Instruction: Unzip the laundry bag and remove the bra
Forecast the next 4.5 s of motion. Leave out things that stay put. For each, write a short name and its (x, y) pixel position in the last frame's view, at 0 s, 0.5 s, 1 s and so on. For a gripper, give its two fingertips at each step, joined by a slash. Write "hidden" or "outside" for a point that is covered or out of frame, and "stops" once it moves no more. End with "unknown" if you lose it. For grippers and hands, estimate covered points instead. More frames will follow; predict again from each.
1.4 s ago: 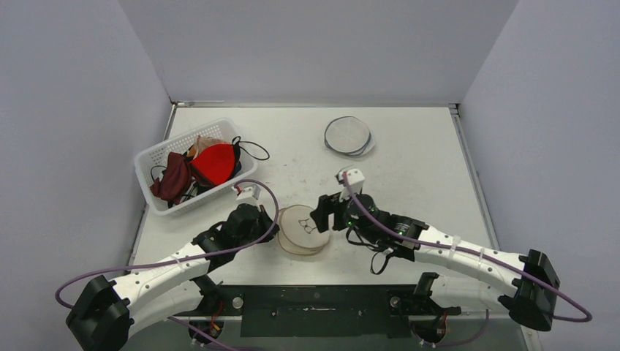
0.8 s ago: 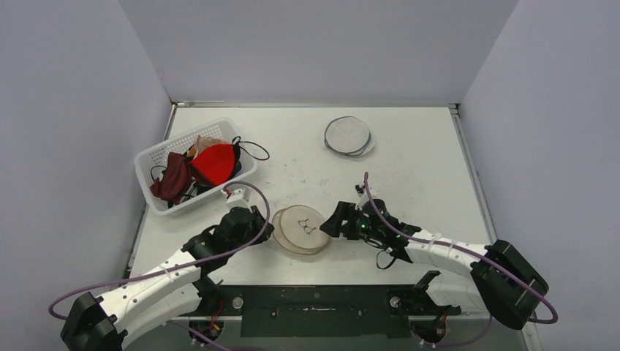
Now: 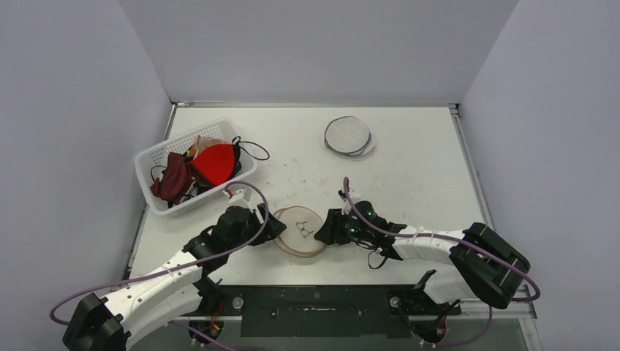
round beige laundry bag: (298, 231) (297, 233) (297, 234) (297, 235) (315, 232) (328, 228) (325, 225) (325, 225) (326, 225) (330, 225)
robot's left gripper: (270, 230)/(284, 226) (269, 233)/(280, 230) (274, 229)/(275, 228) (273, 233)/(275, 233) (288, 237)/(289, 236) (306, 223)/(308, 223) (302, 224)/(303, 224) (302, 223)/(303, 223) (294, 225)/(305, 223) (275, 215)/(299, 209)
robot's right gripper: (315, 236)/(325, 234) (311, 238)/(322, 234) (313, 230)/(331, 226) (312, 238)/(320, 236) (330, 233)/(334, 233) (351, 231)/(363, 231) (337, 223)/(350, 222) (328, 226)/(339, 225) (329, 227)/(342, 225) (338, 207)/(362, 201)

